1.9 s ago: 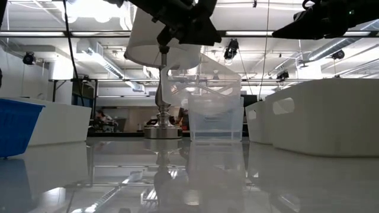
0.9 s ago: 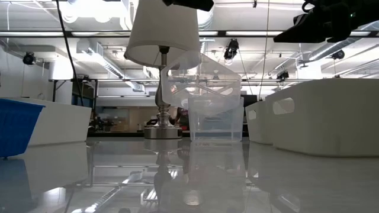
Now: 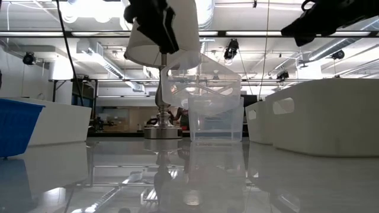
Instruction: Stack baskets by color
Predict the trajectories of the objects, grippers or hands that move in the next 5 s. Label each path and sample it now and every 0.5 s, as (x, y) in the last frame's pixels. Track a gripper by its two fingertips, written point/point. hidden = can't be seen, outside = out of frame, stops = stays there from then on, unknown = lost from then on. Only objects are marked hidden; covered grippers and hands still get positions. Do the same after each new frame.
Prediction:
clear plastic basket: (200, 84) (200, 84) (198, 84) (194, 79) (207, 62) (222, 67) (217, 81) (216, 88) (216, 91) (216, 93) (217, 95)
robot's left gripper: (177, 50)/(173, 52) (180, 57)/(177, 61) (186, 62)/(183, 65) (186, 62)/(186, 62) (210, 38)/(210, 38) (223, 49)/(223, 49) (221, 62)/(221, 62) (219, 63)/(221, 64) (214, 53)/(216, 54) (205, 42)/(205, 44) (171, 14)/(171, 15)
robot's right gripper: (283, 29)/(283, 29) (285, 37)/(285, 38) (285, 37)/(285, 37) (285, 37)/(285, 37) (285, 37)/(285, 37) (285, 37)/(285, 37) (285, 38)/(285, 38) (285, 39)/(285, 39) (286, 40)/(286, 40) (276, 50)/(276, 50) (237, 34)/(237, 36)

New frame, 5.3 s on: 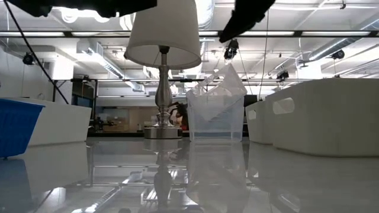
clear plastic basket: (217, 95) (217, 95) (217, 95) (217, 94) (212, 87) (212, 93) (213, 98) (214, 103) (215, 108) stops
robot's left gripper: outside outside (139, 7)/(139, 7) (139, 8)/(139, 8) (139, 8)/(139, 8) (139, 10)/(139, 10) (139, 11)/(139, 11) (142, 18)/(141, 18) (143, 17)/(142, 17) (143, 18)/(142, 18) (137, 57)/(139, 57)
robot's right gripper: (221, 39)/(220, 41) (211, 62)/(210, 63) (211, 82)/(210, 82) (211, 79)/(211, 79) (207, 62)/(207, 62) (208, 70)/(208, 70) (215, 79)/(215, 79) (215, 86)/(216, 86) (213, 83)/(215, 82) (205, 86)/(207, 85) (212, 49)/(212, 49)

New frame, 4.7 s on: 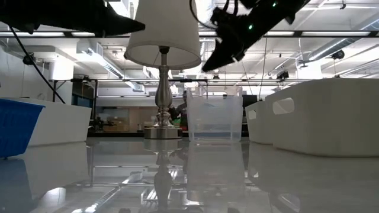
white plastic basket: (289, 121) (289, 121) (289, 121) (289, 121) (290, 121) (291, 111) (280, 54) (246, 61) (235, 59) (224, 58) (203, 52)
robot's left gripper: (143, 24)/(143, 24) (133, 79)/(134, 77) (114, 94)/(112, 92) (121, 86)/(120, 83) (137, 74)/(135, 70) (163, 45)/(161, 41) (183, 4)/(181, 1) outside (213, 16)/(200, 16) (207, 23)/(206, 23) (202, 15)/(202, 15)
robot's right gripper: (202, 70)/(204, 70) (224, 40)/(224, 41) (292, 81)/(287, 84) (307, 95)/(299, 96) (305, 111)/(301, 110) (305, 98)/(305, 98) (291, 30)/(291, 30) (270, 35)/(270, 35) (259, 39)/(259, 39) (253, 38)/(253, 38) (251, 13)/(235, 22)

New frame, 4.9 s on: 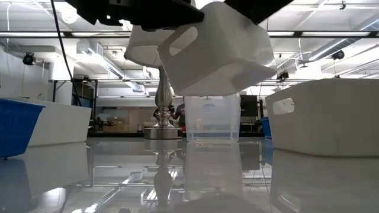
white plastic basket: (215, 52) (153, 50) (85, 52) (67, 66) (49, 81) (41, 97) (40, 109) stops
robot's left gripper: (205, 16)/(205, 16) (151, 25)/(151, 25) (78, 26)/(78, 26) (30, 49)/(30, 49) (27, 62)/(27, 62) (37, 63)/(36, 63) (53, 57)/(43, 55) (67, 66)/(58, 67) (84, 44)/(72, 38) (25, 87)/(15, 83) (44, 102)/(27, 100)
robot's right gripper: (250, 23)/(237, 31) outside outside outside outside outside outside (272, 6)/(256, 17) (264, 18)/(252, 29) stops

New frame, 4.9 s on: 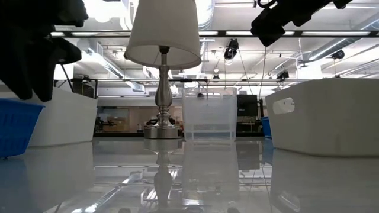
blue slotted basket: (7, 127) (19, 118) (32, 108) (115, 84) (160, 73) (165, 74) (169, 77) (187, 74) (226, 63) (263, 72) (280, 100)
robot's left gripper: (44, 100)/(27, 98) (36, 116)/(17, 115) (63, 91)/(63, 91) (133, 41)/(133, 41) (149, 46)/(149, 46) (151, 45)/(151, 45) (154, 47)/(154, 47) (152, 45)/(156, 49) (144, 27)/(147, 33) (134, 26)/(138, 30) (135, 28)/(139, 31)
robot's right gripper: (263, 16)/(251, 28) (264, 16)/(251, 28) (264, 22)/(252, 33) (209, 43)/(207, 45) (177, 39)/(180, 40) (167, 53)/(173, 51) (171, 54)/(172, 54) (176, 54)/(176, 54) (219, 46)/(219, 46) (268, 59)/(268, 59) (283, 85)/(283, 86)

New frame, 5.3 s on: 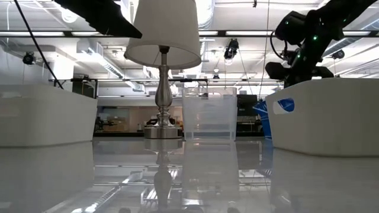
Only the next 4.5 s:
blue slotted basket: (283, 112) (288, 116) (289, 123) stops
robot's left gripper: (135, 30)/(140, 34) (135, 31)/(140, 34) (135, 31)/(140, 34) (135, 33)/(141, 35) (135, 45)/(140, 45) (154, 34)/(159, 29) (221, 3)/outside (274, 21)/(286, 14) (315, 40)/(332, 33) (318, 67)/(336, 56)
robot's right gripper: (285, 93)/(287, 93) (283, 90)/(290, 90) (291, 101)/(293, 101) (288, 98)/(288, 98) (275, 72)/(275, 72) (281, 50)/(281, 50) (280, 12)/(280, 12) (288, 17)/(288, 17) (305, 5)/(305, 5) (308, 3)/(308, 3)

